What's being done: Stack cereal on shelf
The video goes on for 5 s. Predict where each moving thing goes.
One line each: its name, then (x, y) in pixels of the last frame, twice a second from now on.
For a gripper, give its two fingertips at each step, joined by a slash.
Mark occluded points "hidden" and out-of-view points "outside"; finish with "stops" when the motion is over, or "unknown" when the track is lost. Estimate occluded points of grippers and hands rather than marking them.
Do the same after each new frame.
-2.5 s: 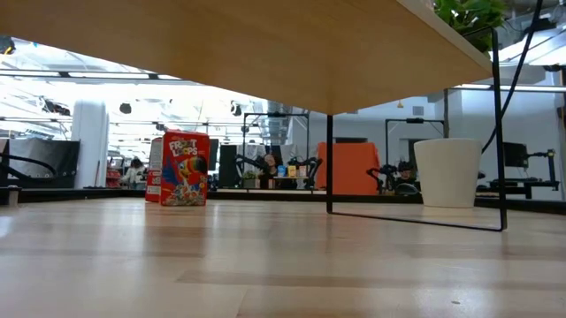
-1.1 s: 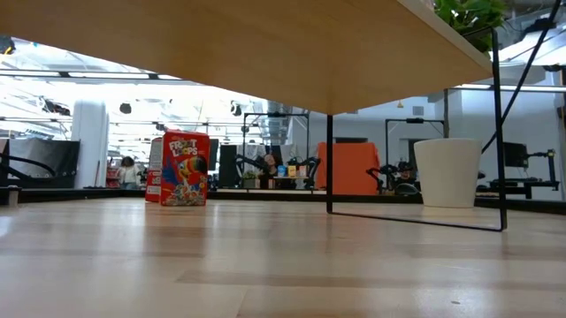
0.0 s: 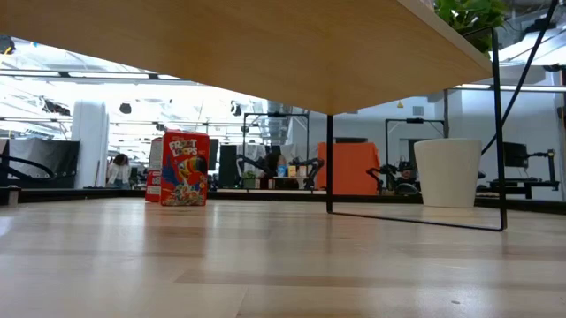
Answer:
black robot gripper: outside outside outside outside outside outside outside outside (189, 118)/(186, 116) (186, 139)/(185, 138) (184, 138)/(183, 139)

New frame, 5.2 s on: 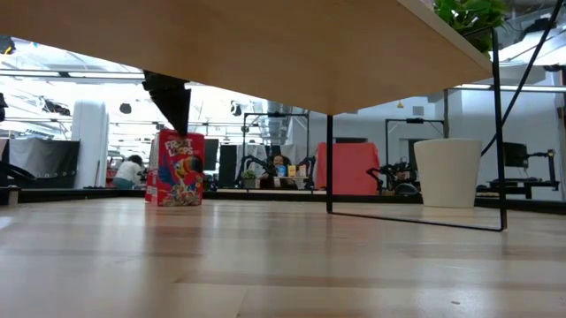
red Froot Loops cereal box: (180, 168) (178, 166) (175, 165) (171, 160) (168, 146) (166, 95) hidden hidden hidden hidden hidden
black robot gripper: (183, 138)/(182, 140) (181, 136)/(180, 138) (178, 134)/(178, 136) (175, 128)/(175, 131) (170, 112)/(171, 116) (164, 63)/(166, 69) outside outside outside outside outside

